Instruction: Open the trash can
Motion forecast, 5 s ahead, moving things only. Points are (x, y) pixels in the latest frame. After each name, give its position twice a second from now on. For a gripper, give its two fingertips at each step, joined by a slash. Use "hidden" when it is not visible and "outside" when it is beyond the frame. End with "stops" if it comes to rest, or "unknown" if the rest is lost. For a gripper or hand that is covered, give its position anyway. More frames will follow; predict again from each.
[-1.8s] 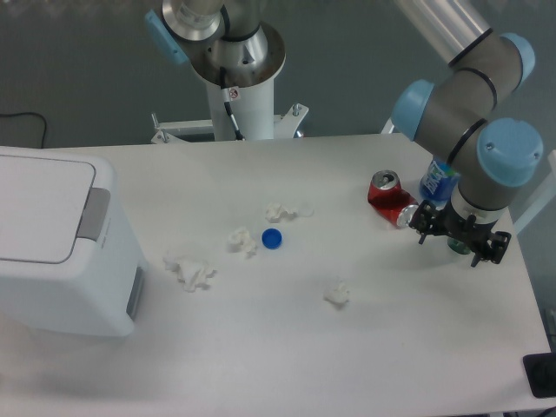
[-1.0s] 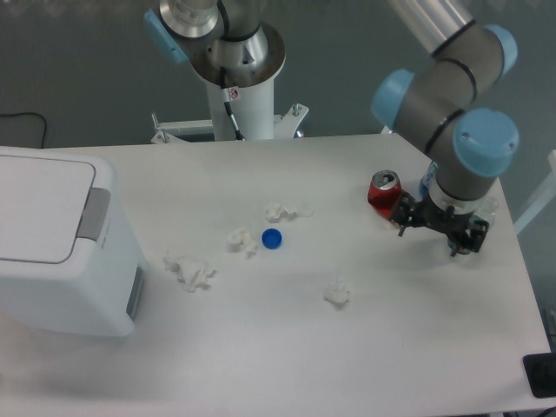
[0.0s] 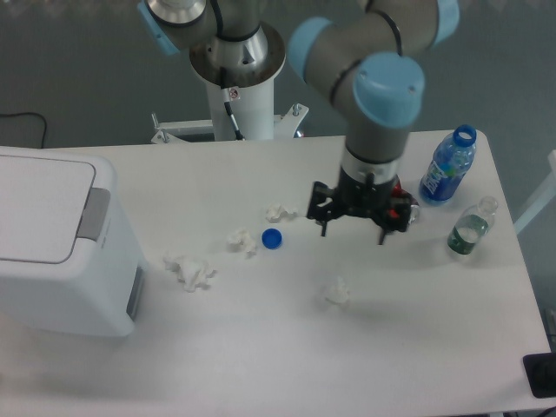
gripper: (378, 240)/(326, 233) (309, 224)/(270, 218) (248, 220)/(235, 218) (197, 222)/(197, 222) (143, 230)/(143, 230) (103, 221)/(103, 221) (96, 217)/(96, 217) (96, 216)/(96, 216) (97, 212)/(97, 212) (98, 213)/(97, 213) (107, 211)/(95, 207)

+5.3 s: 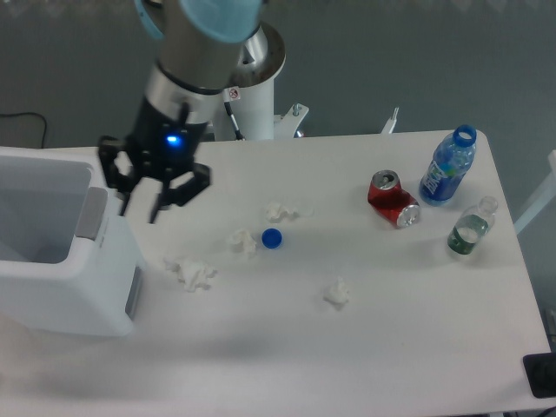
gripper: (145, 217)/(117, 209) (254, 224)/(222, 222) (310, 228)/(275, 230) (355, 222)/(304, 233) (401, 231)/(359, 248) (410, 246)/(370, 267) (412, 250)/(369, 270) (412, 252)/(366, 269) (410, 250)/(363, 268) (413, 250)/(363, 264) (414, 249)/(364, 262)

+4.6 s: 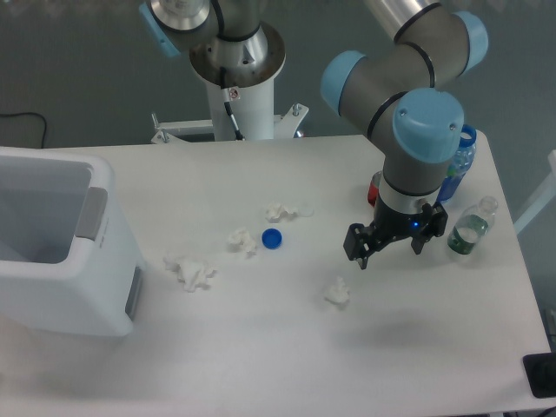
gripper: (413, 250)/(363, 263) (414, 249)/(364, 262) (418, 245)/(369, 259) (420, 246)/(373, 264) (436, 242)/(400, 272) (443, 241)/(414, 274) (441, 241)/(413, 276) (443, 237)/(414, 272) (445, 233)/(416, 267) (443, 232)/(412, 264) (442, 233)/(411, 266)

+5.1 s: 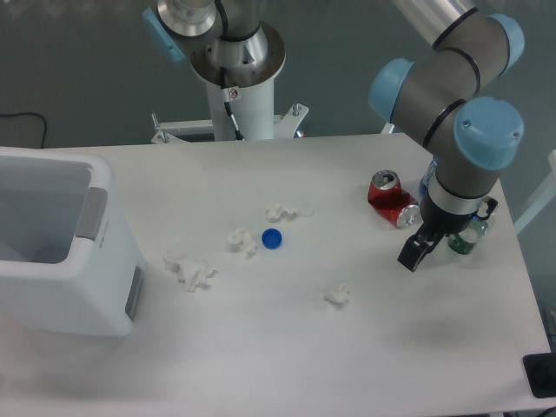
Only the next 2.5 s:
gripper: (441, 234)/(409, 266) (439, 235)/(406, 265) (438, 235)/(403, 264) (439, 236)/(403, 264) (445, 234)/(401, 255) (452, 238)/(398, 239)

